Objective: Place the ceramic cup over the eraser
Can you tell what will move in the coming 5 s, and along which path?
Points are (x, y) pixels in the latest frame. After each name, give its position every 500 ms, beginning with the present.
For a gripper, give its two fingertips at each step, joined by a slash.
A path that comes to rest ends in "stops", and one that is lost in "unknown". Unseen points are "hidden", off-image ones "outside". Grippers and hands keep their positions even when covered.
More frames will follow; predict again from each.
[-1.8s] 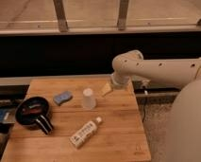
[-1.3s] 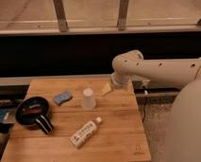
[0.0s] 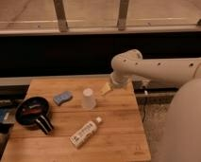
translucent white cup: (89, 99) (89, 99) (89, 99) (89, 99) (89, 99) (89, 99) (89, 99) (89, 97) (89, 91) (89, 84) (79, 88)
robot's right gripper: (103, 95)/(122, 89) (93, 94)/(111, 86) (86, 95)/(103, 86) (84, 98)/(100, 88) (81, 100)/(97, 91) (80, 100)/(95, 91) (82, 101)/(96, 93) (86, 99)/(92, 95) (87, 93)/(90, 91) (87, 83)/(90, 81) (76, 88)/(79, 84)

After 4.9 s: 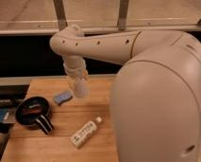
translucent white cup: (80, 87) (74, 93) (68, 94) (54, 101) (38, 110) (31, 115) (35, 113) (39, 114) (40, 116) stops
robot's right gripper: (78, 86)/(82, 83) (71, 92)/(74, 88) (71, 92)/(74, 89) (51, 99)/(54, 95) (33, 109)/(35, 104) (26, 114)/(28, 109) (33, 111)/(35, 106) (35, 113)/(37, 108) (36, 115)/(38, 110) stops

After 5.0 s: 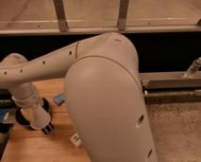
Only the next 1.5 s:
robot's right gripper: (36, 116)/(38, 111) (35, 119)/(40, 108) (31, 125)/(42, 102) (31, 125)/(42, 102)

